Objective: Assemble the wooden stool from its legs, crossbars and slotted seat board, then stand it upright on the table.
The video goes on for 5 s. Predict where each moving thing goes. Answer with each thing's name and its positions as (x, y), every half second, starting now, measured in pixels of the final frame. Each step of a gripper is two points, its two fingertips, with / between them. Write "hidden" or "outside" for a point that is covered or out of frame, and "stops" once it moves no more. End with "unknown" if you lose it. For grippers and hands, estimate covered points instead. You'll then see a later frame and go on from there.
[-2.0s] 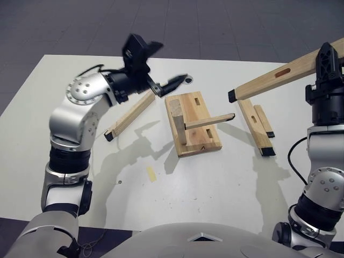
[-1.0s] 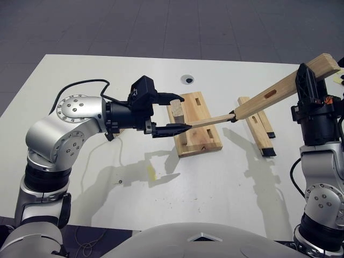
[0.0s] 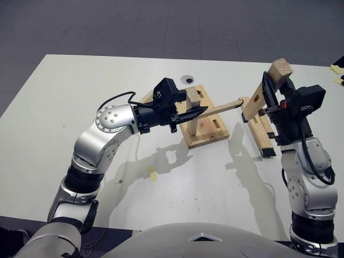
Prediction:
slotted wooden seat board: (201, 115) (202, 112) (202, 111) (202, 112) (202, 114) (200, 114) (196, 114) (193, 113) (192, 111) (191, 110) (191, 108)
wooden stool leg: (193, 111) (194, 109) (194, 109) (194, 110) (195, 112) (193, 112) (189, 110) (185, 109) (183, 106) (182, 104) (177, 100)
short wooden crossbar: (218, 109) (219, 102) (219, 101) (219, 103) (219, 105) (217, 106) (214, 105) (210, 104) (207, 100) (205, 102) (202, 101)
wooden stool leg: (264, 92) (262, 81) (249, 79) (248, 84) (246, 89) (244, 90) (241, 90) (237, 88) (231, 84) (231, 90) (231, 91)
left gripper: (200, 92)/(208, 107) (197, 91)/(209, 103) (196, 92)/(209, 103) (197, 93)/(210, 105) (198, 95)/(211, 107) (197, 94)/(209, 107) (193, 92)/(204, 106) (190, 90)/(200, 104) (187, 87)/(197, 100) (186, 86)/(195, 99) (183, 78)/(193, 94)
right gripper: (265, 71)/(282, 73) (265, 60)/(282, 62) (247, 60)/(264, 61) (245, 65)/(262, 67) (244, 71)/(260, 72) (243, 72)/(258, 73) (242, 71)/(257, 71) (240, 69)/(254, 68) (232, 66)/(246, 62) (232, 74)/(246, 71) (228, 72)/(248, 72)

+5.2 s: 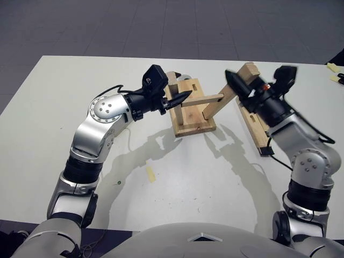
slotted wooden seat board: (191, 106) (192, 106) (193, 105) (194, 105) (188, 110) (178, 119) (171, 121) (167, 118) (156, 119) (162, 118) (168, 117)
wooden stool leg: (175, 98) (174, 97) (174, 95) (174, 93) (164, 87) (148, 79) (146, 71) (155, 62) (157, 61) (172, 62) (186, 63)
short wooden crossbar: (201, 101) (201, 100) (201, 100) (201, 100) (183, 99) (153, 99) (141, 91) (141, 80) (138, 73) (150, 72) (163, 70)
wooden stool leg: (231, 91) (231, 92) (231, 94) (231, 95) (201, 101) (152, 109) (128, 103) (122, 87) (114, 77) (127, 72) (140, 67)
wooden stool leg: (130, 116) (131, 115) (131, 115) (131, 115) (131, 115) (131, 115) (128, 114) (125, 110) (110, 101) stops
left gripper: (181, 74)/(192, 91) (159, 0)/(202, 1) (151, 6)/(190, 9) (143, 13)/(178, 18) (114, 11)/(150, 15) (72, 3)/(110, 4) (69, 16)/(106, 24) (93, 42)/(124, 64) (60, 16)/(103, 18) (68, 31)/(108, 36) (76, 47)/(112, 55)
right gripper: (226, 70)/(248, 71) (245, 10)/(270, 21) (257, 6)/(281, 12) (269, 2)/(291, 3) (248, 37)/(270, 32) (206, 98)/(226, 85) (193, 118)/(214, 103) (199, 111)/(222, 98) (202, 111)/(226, 100) (225, 107)/(252, 99) (247, 102)/(278, 98)

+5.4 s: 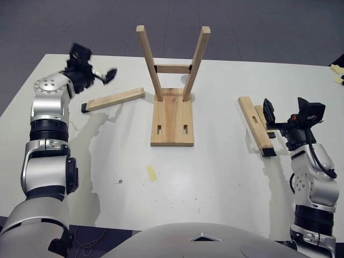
wooden stool leg: (113, 100) (114, 101) (114, 102) (114, 104) (120, 103) (125, 103) (123, 98) (149, 97) (147, 101) (143, 102) (138, 103)
left gripper: (82, 59)/(116, 69) (85, 76)/(117, 85) (89, 93)/(118, 101) (92, 110)/(119, 117) (101, 114)/(125, 120) (111, 119)/(131, 122) (107, 116)/(119, 118) (135, 105)/(141, 105) (99, 102)/(115, 100) (100, 104)/(121, 105) (102, 105)/(127, 109)
right gripper: (266, 99)/(299, 98) (261, 100)/(294, 98) (257, 101)/(290, 99) (253, 102)/(285, 99) (253, 103)/(286, 101) (254, 104)/(288, 103) (253, 105)/(286, 104) (249, 106)/(283, 104) stops

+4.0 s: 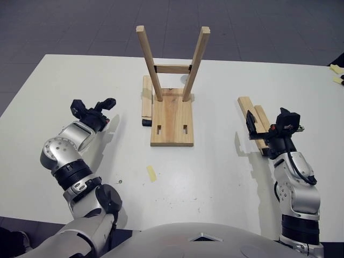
wooden stool leg: (147, 101) (143, 102) (138, 103) (133, 110) (132, 114) (132, 114) (137, 92) (154, 67) (188, 46) (216, 40) (228, 49)
left gripper: (99, 102)/(115, 100) (100, 104)/(121, 105) (102, 105)/(127, 109) (98, 109)/(128, 115) (102, 108)/(131, 113) (112, 126)/(130, 131) (125, 109)/(136, 111) (145, 90)/(153, 90) (173, 76)/(180, 74) (194, 76)/(201, 74) (200, 89)/(207, 88)
right gripper: (248, 110)/(281, 108) (249, 110)/(282, 107) (249, 109)/(282, 106) (249, 109)/(283, 107) (248, 111)/(281, 108) (247, 111)/(281, 108) (246, 109)/(279, 107) (245, 94)/(267, 96) (243, 58)/(241, 70) (230, 43)/(214, 57) (212, 51)/(199, 60)

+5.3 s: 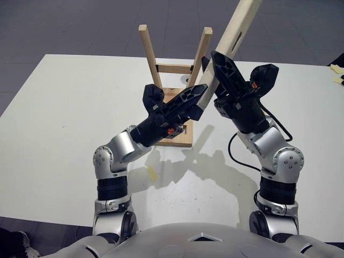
wooden stool leg: (228, 48) (229, 54) (230, 60) (231, 61) (231, 61) (162, 41) (114, 66) (124, 112) (124, 118) stops
wooden stool leg: hidden hidden hidden hidden hidden hidden (256, 126) (256, 126) (256, 126) (252, 126) (248, 126)
left gripper: (200, 86)/(207, 85) (198, 91)/(210, 98) (197, 96)/(213, 110) (197, 98)/(208, 108) (198, 99)/(205, 106) (146, 76)/(152, 79) (109, 89)/(114, 90) (114, 122)/(118, 123) (72, 72)/(92, 72) (71, 64)/(98, 64) (84, 70)/(113, 71)
right gripper: (212, 51)/(203, 56) (209, 61)/(207, 65) (206, 71)/(211, 75) (206, 74)/(212, 77) (206, 74)/(212, 77) (216, 81)/(220, 87) (230, 91)/(232, 99) (236, 91)/(238, 99) (264, 105)/(287, 108) (266, 115)/(293, 117) (261, 124)/(285, 125)

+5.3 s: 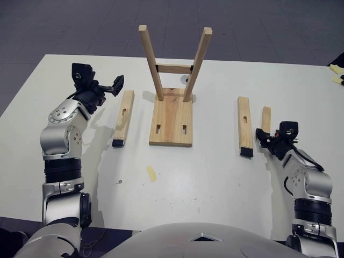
short wooden crossbar: (266, 123) (276, 102) (296, 49) (225, 45) (193, 75) (189, 82) (186, 79) (114, 67) (101, 75) (108, 87) (114, 97)
left gripper: (92, 74)/(123, 76) (99, 60)/(127, 58) (118, 25)/(137, 14) (179, 46)/(192, 46) (190, 54)/(201, 54) (183, 57)/(191, 57) (177, 55)/(183, 55) (99, 47)/(109, 46) (87, 57)/(96, 56) (95, 72)/(103, 70) (102, 83)/(109, 82)
right gripper: (257, 130)/(280, 131) (269, 111)/(284, 112) (288, 66)/(305, 64) (224, 68)/(241, 62) (195, 93)/(207, 86) (189, 100)/(200, 93) (189, 101)/(201, 92) (210, 100)/(232, 89) (214, 101)/(242, 89) (213, 103)/(244, 89) (213, 104)/(246, 90)

